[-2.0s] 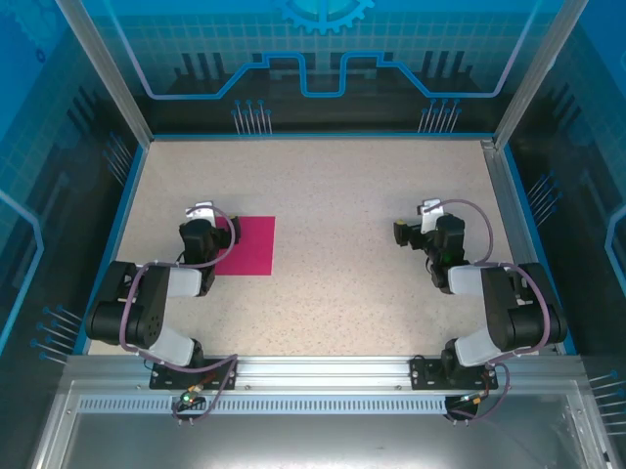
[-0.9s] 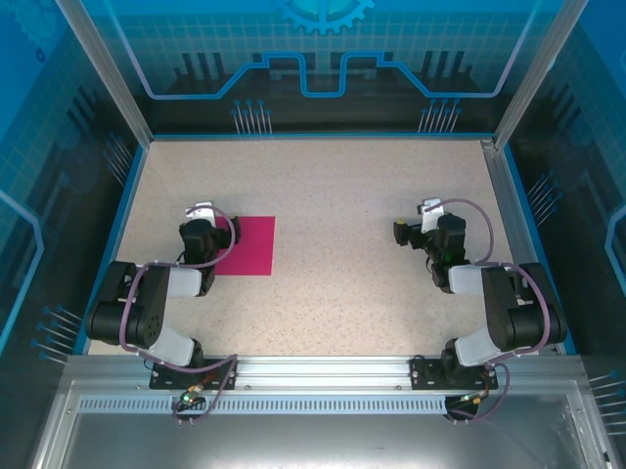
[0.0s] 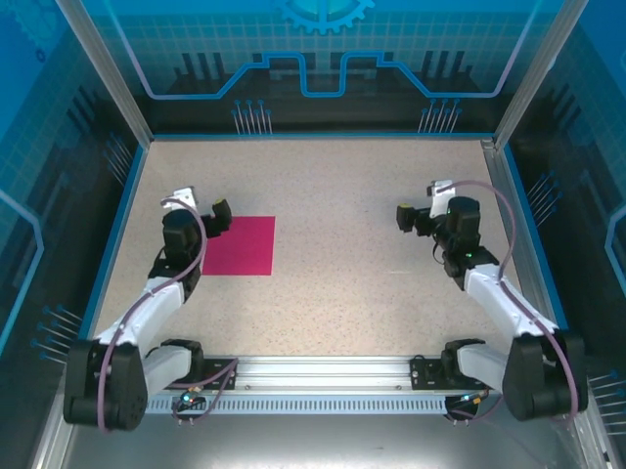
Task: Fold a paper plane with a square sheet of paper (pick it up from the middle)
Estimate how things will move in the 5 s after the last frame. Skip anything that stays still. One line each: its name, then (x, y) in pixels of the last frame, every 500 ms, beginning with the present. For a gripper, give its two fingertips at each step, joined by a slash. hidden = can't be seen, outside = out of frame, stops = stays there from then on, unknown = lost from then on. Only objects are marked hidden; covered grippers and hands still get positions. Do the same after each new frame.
pink square paper sheet: (239, 245) (239, 245) (242, 245) (250, 246) (290, 247) (302, 250) (302, 250) (302, 250) (314, 251) (328, 253) (336, 255)
robot's left gripper: (184, 210)/(218, 202) (217, 221)/(244, 209) (248, 232)/(274, 220) (262, 248)/(288, 236) (305, 251)/(331, 242) (312, 254)/(339, 245) (260, 241)/(286, 229) (232, 239)/(260, 227) (226, 249)/(254, 238) (223, 251)/(251, 239) (222, 254)/(250, 241)
robot's right gripper: (403, 206)/(437, 202) (376, 220)/(402, 227) (345, 229)/(374, 232) (345, 228)/(375, 233) (356, 238)/(386, 244) (347, 233)/(375, 239) (310, 228)/(331, 232) (292, 239)/(312, 242) (316, 257)/(337, 256) (299, 252)/(320, 248) (299, 280)/(319, 275)

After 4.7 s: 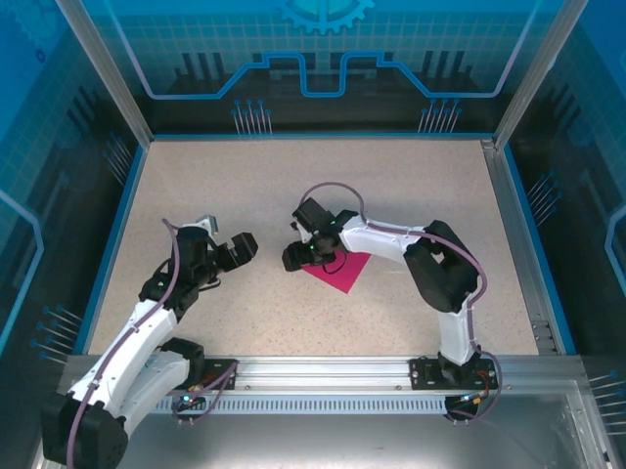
pink square paper sheet: (334, 253) (337, 256) (341, 258) stops
robot's left gripper: (223, 253)/(251, 240) (223, 254)/(251, 241) (225, 247)/(250, 237) (230, 253)/(256, 244) (230, 259)/(258, 249) (240, 264)/(266, 254) (287, 256)/(310, 251) (315, 255)/(330, 250) stops
robot's right gripper: (290, 266)/(311, 261) (313, 290)/(334, 285) (333, 264)/(367, 258) (342, 263)/(377, 258) (324, 255)/(357, 250) (329, 261)/(362, 259) (355, 260)/(385, 267) (352, 256)/(376, 264) (358, 251)/(381, 260) (363, 251)/(380, 260) (354, 254)/(370, 262)

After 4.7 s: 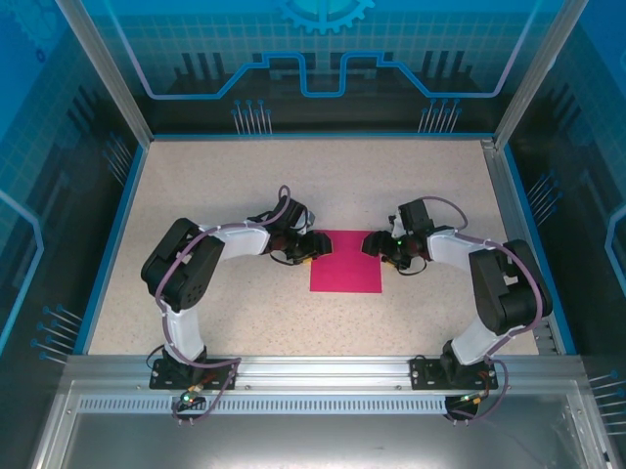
robot's right gripper: (363, 251)/(380, 260) (351, 255)/(368, 263) (363, 252)/(381, 260) (361, 253)/(377, 260) (349, 246)/(365, 256) (353, 234)/(370, 244) (361, 248)/(380, 256) (355, 251)/(373, 259) (341, 243)/(356, 253) (330, 229)/(344, 241) (328, 230)/(341, 239)

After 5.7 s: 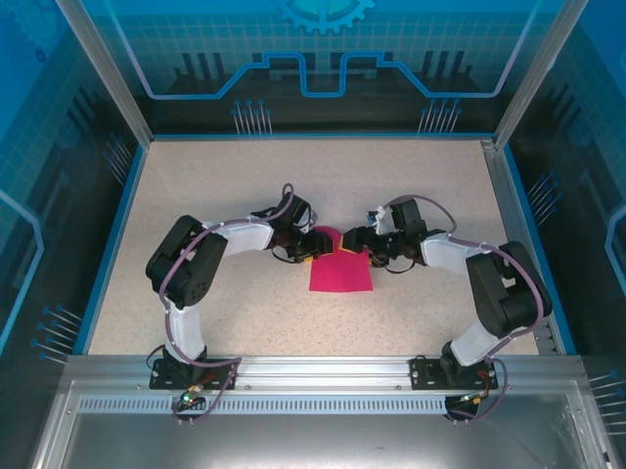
robot's left gripper: (316, 258)/(331, 253) (316, 258)/(331, 253) (317, 258)/(332, 253) (328, 253)/(345, 250) (352, 261)/(378, 265) (350, 262)/(375, 269) (345, 272)/(368, 277) (347, 270)/(363, 273) (342, 268)/(343, 268) (320, 267)/(320, 267) (318, 267)/(319, 267)
robot's right gripper: (340, 246)/(353, 256) (347, 240)/(361, 250) (349, 235)/(358, 241) (352, 238)/(358, 241) (352, 239)/(358, 243) (352, 240)/(359, 244) (353, 239)/(359, 243) (353, 236)/(358, 240) (352, 237)/(360, 243) (350, 234)/(357, 239) (338, 247)/(346, 250)

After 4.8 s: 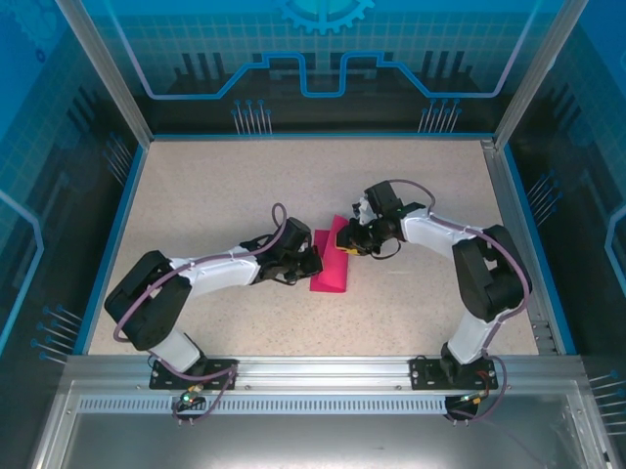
robot's left gripper: (319, 267)/(319, 267) (317, 270)/(318, 270) (309, 260)/(324, 253) (319, 257)/(327, 252) (324, 253)/(325, 252) (314, 249)/(315, 249) (311, 258)/(312, 257) (311, 259)/(312, 258) (312, 261)/(314, 260) stops

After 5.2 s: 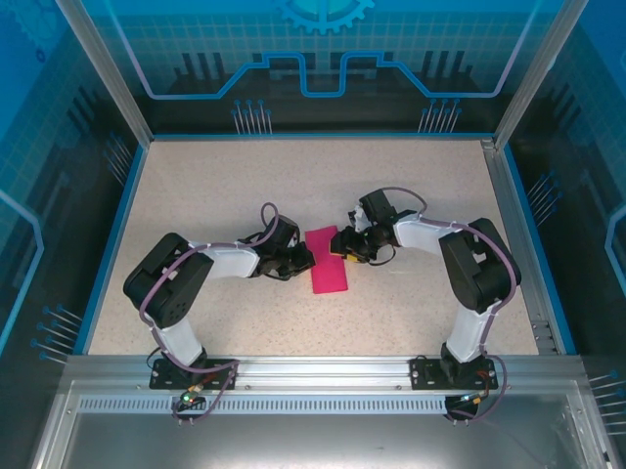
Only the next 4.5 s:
robot's right gripper: (331, 252)/(342, 257) (332, 253)/(344, 258) (333, 252)/(347, 257) (334, 251)/(345, 255) (329, 247)/(333, 249) (332, 259)/(337, 261) (331, 254)/(336, 257) (335, 269)/(339, 271) (333, 265)/(338, 266) (337, 280)/(342, 282)

